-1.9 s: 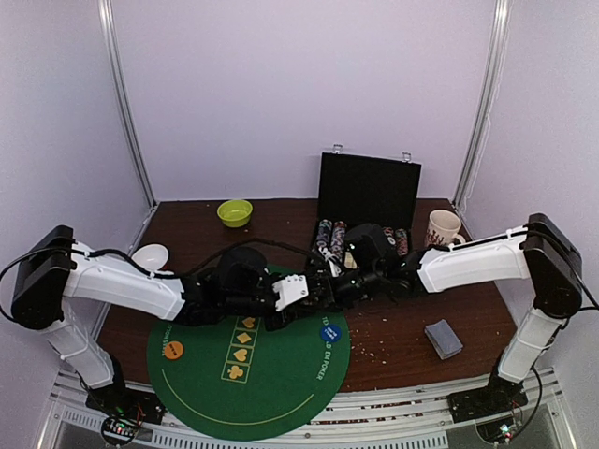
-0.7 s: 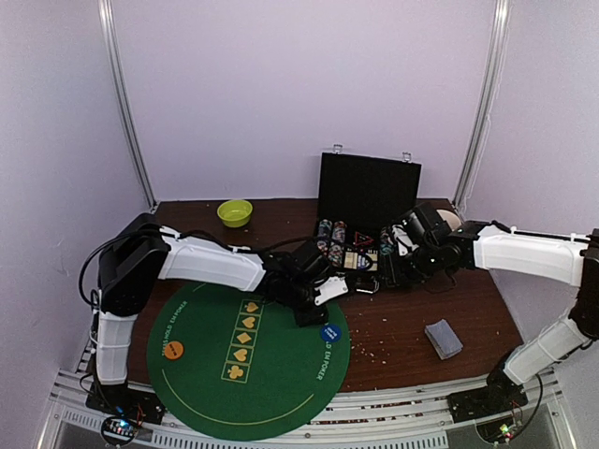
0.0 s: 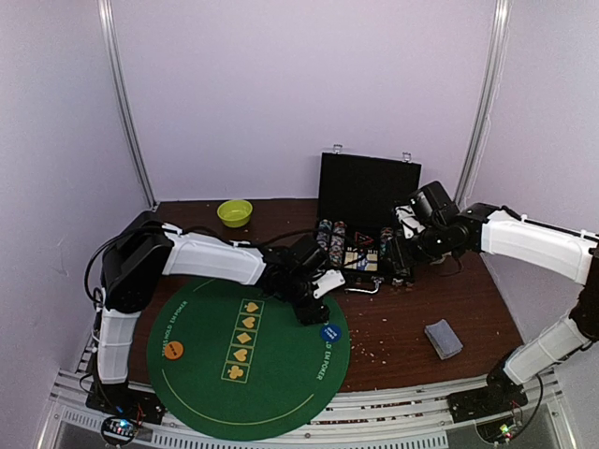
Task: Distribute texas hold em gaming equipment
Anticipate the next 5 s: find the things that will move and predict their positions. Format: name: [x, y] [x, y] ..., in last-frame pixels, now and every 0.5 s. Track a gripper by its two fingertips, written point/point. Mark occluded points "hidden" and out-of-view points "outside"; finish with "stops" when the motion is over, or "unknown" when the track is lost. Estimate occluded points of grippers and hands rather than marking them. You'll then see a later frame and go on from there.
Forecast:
green poker chip stack: [387, 249] [387, 249] [387, 249] [387, 249] hidden hidden hidden hidden [377, 207] [328, 250] [320, 260]
left gripper: [324, 320]/[325, 307] [324, 312]/[332, 302] [280, 268]/[288, 262] [253, 253]/[261, 246] [251, 253]/[258, 247] [251, 254]/[258, 248] [251, 254]/[257, 249] [251, 254]/[257, 248] [254, 249]/[256, 242] [302, 288]/[297, 271] [316, 290]/[317, 270]
right gripper: [390, 261]/[400, 274] [391, 240]/[401, 253] [392, 248]/[399, 258] [388, 248]/[390, 261] [387, 250]/[388, 263] [386, 251]/[387, 263] [386, 251]/[386, 262] [384, 242]/[386, 253] [374, 202]/[382, 213] [325, 245]/[330, 257] [317, 253]/[321, 267]

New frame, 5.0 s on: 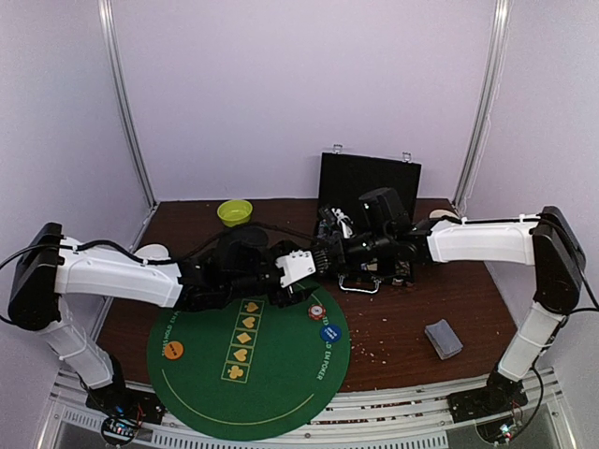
green poker chip stack: [320, 260] [326, 255] [325, 252] [325, 250] [321, 256] [301, 289] [305, 304] [309, 319] [310, 323] stops
left gripper: [316, 290]/[317, 270] [320, 283]/[320, 265] [321, 277]/[320, 259] [321, 271]/[320, 255] [318, 274]/[318, 261] [306, 300]/[308, 286] [309, 315]/[311, 300] [313, 331]/[315, 315] [314, 335]/[315, 319] stops
right gripper: [316, 254]/[321, 268] [321, 249]/[326, 263] [320, 246]/[325, 261] [320, 243]/[325, 260] [321, 243]/[326, 263] [327, 252]/[333, 270] [346, 248]/[352, 266] [365, 244]/[372, 262] [371, 242]/[378, 261] [372, 241]/[380, 260] [371, 237]/[379, 256]

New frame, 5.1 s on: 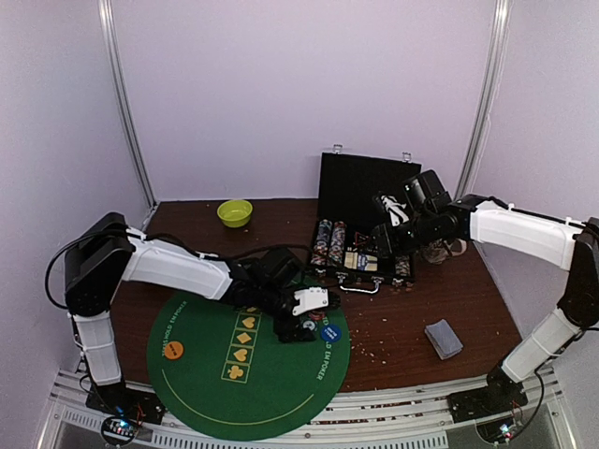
black poker chip stack: [334, 258] [334, 258] [334, 258] [334, 258] [334, 258] [334, 258] [334, 258] hidden hidden hidden [326, 223]
left gripper: [314, 339]/[314, 317] [264, 253]/[273, 246] [225, 249]/[233, 242] [207, 246]/[214, 240] [206, 245]/[213, 239] [206, 245]/[212, 239] [206, 247]/[213, 241] [207, 248]/[214, 242] [208, 249]/[215, 243] stops
right gripper: [371, 237]/[379, 255] [362, 188]/[374, 203] [347, 228]/[351, 244] [335, 248]/[335, 265] [334, 251]/[333, 267] [336, 248]/[335, 263] [334, 250]/[333, 265] [335, 253]/[334, 267] [335, 254]/[334, 267] [334, 248]/[333, 260] [326, 219]/[330, 232]

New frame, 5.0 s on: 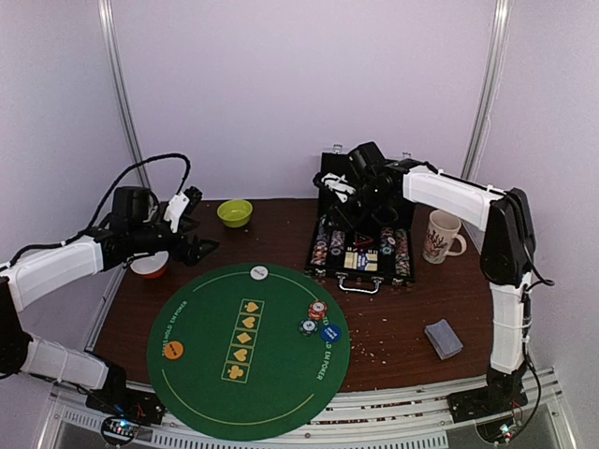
black poker chip stack: [326, 223] [305, 233] [295, 259] hidden hidden [279, 268] hidden hidden hidden hidden hidden
left gripper: [212, 249]/[219, 243] [277, 258]/[268, 252] [294, 276]/[292, 259] [297, 268]/[296, 253] [295, 266]/[296, 252] [286, 275]/[287, 260] [234, 294]/[242, 284] [192, 313]/[201, 305] [180, 319]/[188, 311] stops
right gripper: [325, 216]/[329, 229] [303, 226]/[307, 240] [292, 247]/[296, 262] [290, 245]/[294, 261] [288, 243]/[292, 260] [285, 244]/[290, 263] [288, 246]/[286, 262] [298, 250]/[294, 264] [303, 254]/[300, 267] stops

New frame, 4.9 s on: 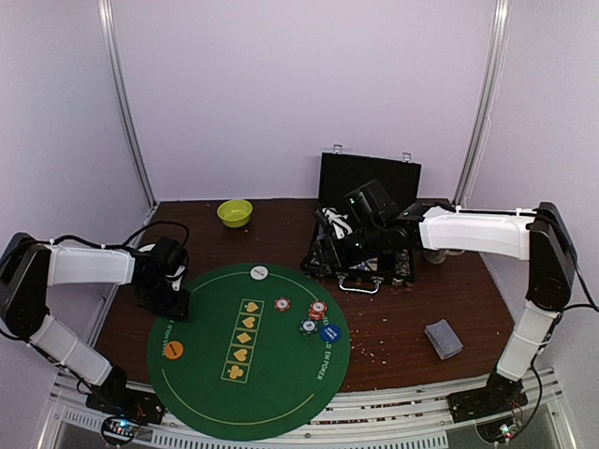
green poker chip: hidden hidden [174, 316] [174, 316] [174, 316] hidden hidden hidden [174, 326] [168, 332] [163, 332]
left gripper: [176, 320]/[185, 311] [180, 321]/[188, 309] [182, 310]/[194, 300] [183, 310]/[191, 300] [184, 311]/[191, 299] [184, 320]/[189, 309] [180, 325]/[186, 314] [176, 326]/[183, 316] [173, 329]/[182, 319] [165, 333]/[176, 326] [157, 333]/[176, 326]
right gripper: [305, 256]/[301, 269] [301, 260]/[295, 273] [270, 290]/[283, 302] [271, 300]/[285, 312] [264, 299]/[280, 312] [267, 300]/[283, 314] [269, 301]/[285, 314] [270, 302]/[286, 315] [272, 303]/[289, 317] [275, 304]/[293, 318] [276, 304]/[294, 319]

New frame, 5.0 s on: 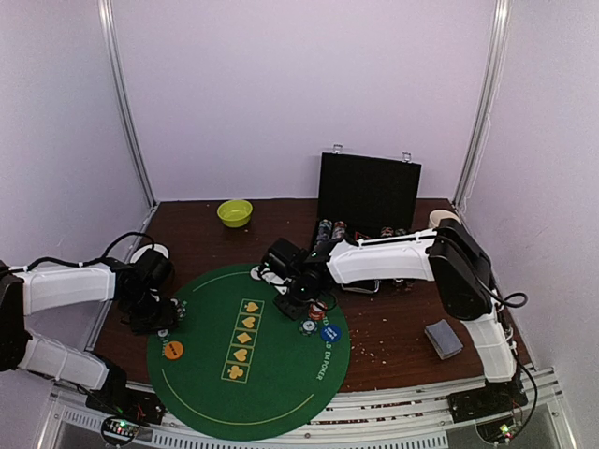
left gripper: [157, 333]/[176, 326] [159, 316]/[172, 307] [160, 303]/[170, 294] stops
right gripper: [276, 304]/[294, 319] [276, 305]/[294, 319] [277, 305]/[291, 318] [279, 303]/[292, 315] [278, 303]/[290, 315] [279, 300]/[291, 312] [294, 292]/[305, 302] [305, 295]/[317, 306] [301, 302]/[313, 315] stops

